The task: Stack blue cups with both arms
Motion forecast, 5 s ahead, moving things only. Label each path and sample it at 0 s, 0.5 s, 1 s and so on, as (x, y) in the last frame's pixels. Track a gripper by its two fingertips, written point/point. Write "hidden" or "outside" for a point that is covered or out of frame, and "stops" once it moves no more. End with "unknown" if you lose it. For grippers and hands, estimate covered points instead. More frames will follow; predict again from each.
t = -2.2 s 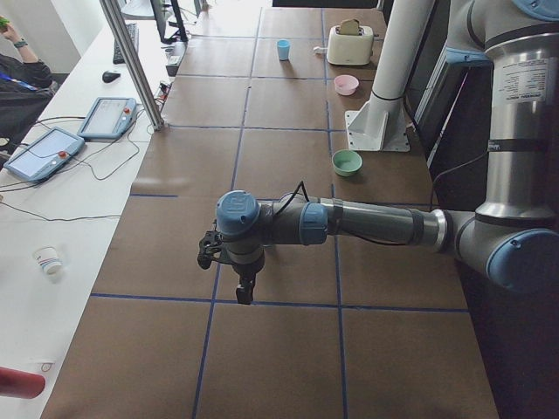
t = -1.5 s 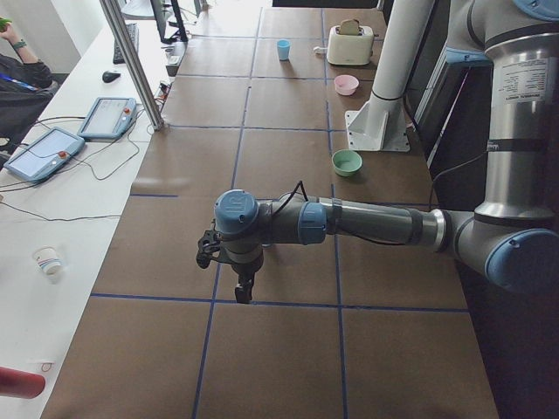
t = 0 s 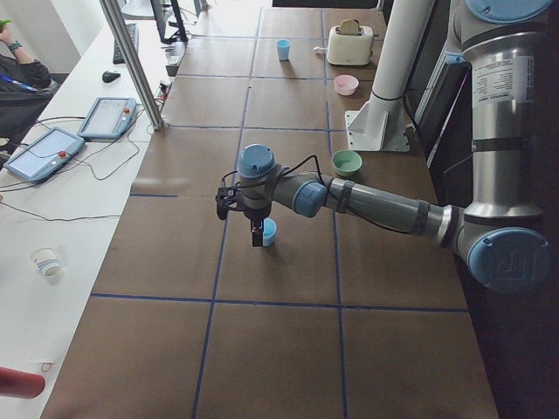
light blue cup: (267, 232) (266, 233) (264, 233) (265, 230) (268, 225) (270, 209) (272, 166) (274, 123) stops
robot's left gripper: (258, 244)/(258, 219) (261, 249)/(260, 225) (267, 252)/(266, 229) (271, 251)/(270, 230) (272, 242)/(272, 239) (270, 217)/(270, 216) (265, 160)/(264, 159) (277, 122)/(276, 121) (281, 121)/(281, 121) (281, 125)/(280, 122) (283, 126)/(279, 113)

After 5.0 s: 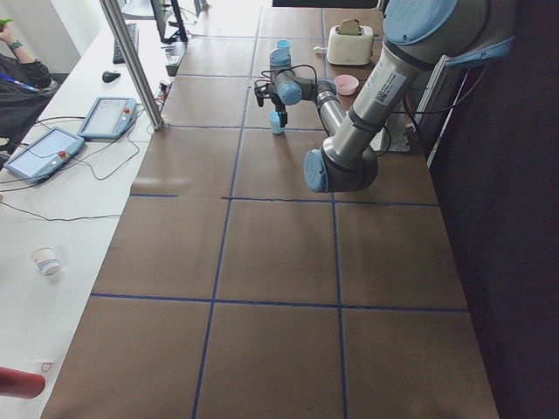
light blue cup: (283, 50) hidden hidden (283, 50) (283, 50) (283, 50) (283, 50) (283, 50) (279, 47) (275, 47) (273, 59)
robot's left gripper: (283, 126)/(279, 113) (287, 125)/(282, 109) (282, 138)/(280, 121) (278, 154)/(278, 135) (277, 156)/(278, 138) (277, 156)/(278, 138) (278, 157)/(279, 139) (279, 159)/(280, 140) (279, 159)/(280, 140) (279, 159)/(280, 141) (274, 171)/(277, 152)
robot's right gripper: outside outside (271, 6)/(273, 1) (278, 23)/(279, 18) (281, 34)/(283, 29) (283, 40)/(284, 34) (285, 45)/(286, 38) (285, 46)/(285, 42) (284, 44)/(284, 44) (275, 40)/(275, 40) (262, 44)/(263, 44)

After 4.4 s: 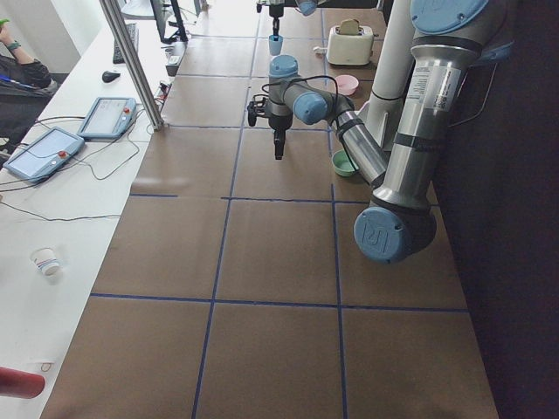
light blue cup: (275, 45) (273, 58) (272, 70) (272, 84) (275, 99) (276, 106) (276, 112) (277, 118) stops
robot's left gripper: (279, 159)/(280, 141) (276, 168)/(279, 150) (257, 197)/(264, 178) (239, 232)/(249, 211) (233, 254)/(245, 230) (234, 258)/(246, 234) (234, 258)/(246, 234) (233, 262)/(245, 238) (233, 290)/(241, 260) (240, 312)/(244, 279) (241, 314)/(245, 281)
robot's right gripper: (277, 41)/(277, 40) (263, 42)/(263, 42) (267, 62)/(267, 62) (275, 83)/(275, 82) (276, 96)/(276, 95) (277, 99)/(277, 98) (277, 101)/(279, 95) (269, 86)/(272, 77) (259, 56)/(259, 47) (260, 32)/(259, 23) (263, 13)/(261, 6)

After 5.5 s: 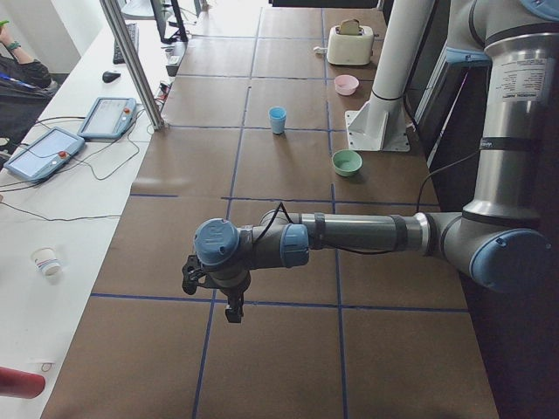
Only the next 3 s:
robot's right gripper: (270, 1)/outside (280, 2)/outside stops

